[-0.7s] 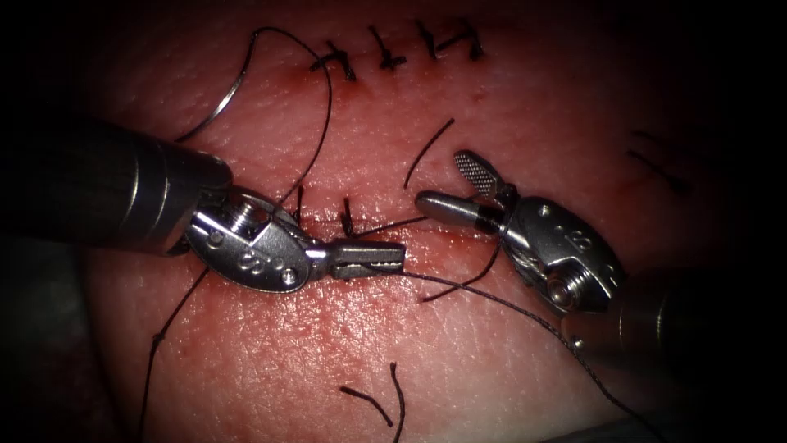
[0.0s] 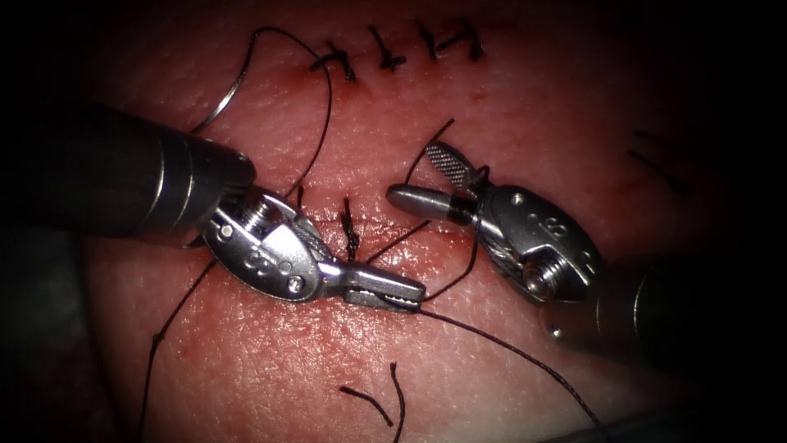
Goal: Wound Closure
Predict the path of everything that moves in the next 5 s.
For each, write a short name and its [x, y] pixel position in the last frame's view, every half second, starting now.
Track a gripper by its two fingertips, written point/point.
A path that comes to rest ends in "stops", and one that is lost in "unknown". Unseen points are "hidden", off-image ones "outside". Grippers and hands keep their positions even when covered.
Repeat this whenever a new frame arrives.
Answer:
black suture thread: [457, 285] [450, 284] [452, 273] [460, 256] [455, 249] [442, 256] [446, 255] [443, 262] [437, 271] [437, 278] [446, 272]
left gripper: [424, 292]/[418, 310] [422, 277]/[415, 296] [417, 249]/[408, 268] [409, 213]/[401, 230] [385, 191]/[377, 209] [367, 188]/[360, 205] [369, 185]/[363, 203] [363, 198]/[357, 216] [354, 215]/[348, 231] [386, 253]/[379, 271] [401, 243]/[394, 261]
right gripper: [389, 193]/[429, 145] [372, 206]/[387, 184] [357, 227]/[361, 216] [344, 253]/[346, 243] [346, 245]/[347, 235] [358, 201]/[363, 190] [366, 203]/[371, 191] [372, 206]/[376, 194] [378, 206]/[381, 194] [387, 161]/[392, 150] [381, 175]/[387, 164]

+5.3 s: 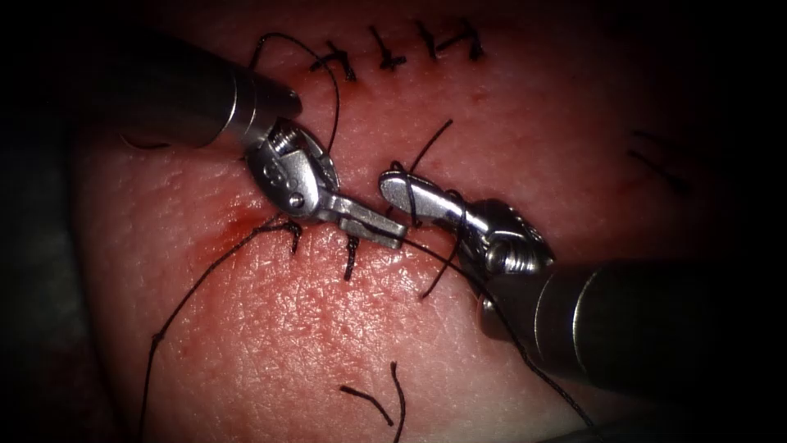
black suture thread: [451, 263] [449, 263] [442, 274] [435, 287] [443, 282] [462, 265] [475, 250] [477, 241] [475, 238] [472, 240] [472, 246]
left gripper: [405, 229]/[398, 246] [430, 239]/[423, 256] [417, 250]/[410, 268] [409, 273]/[401, 292] [419, 270]/[411, 288] [439, 243]/[433, 262] [450, 222]/[445, 240] [447, 211]/[443, 228] [444, 207]/[439, 224] [439, 207]/[434, 224] [434, 212]/[429, 229]
right gripper: [380, 185]/[386, 175] [373, 209]/[369, 167] [366, 211]/[365, 167] [361, 226]/[368, 181] [371, 222]/[388, 184] [391, 200]/[418, 173] [403, 179]/[437, 160] [403, 150]/[439, 135] [399, 126]/[436, 112] [396, 126]/[426, 114] [405, 125]/[421, 118]

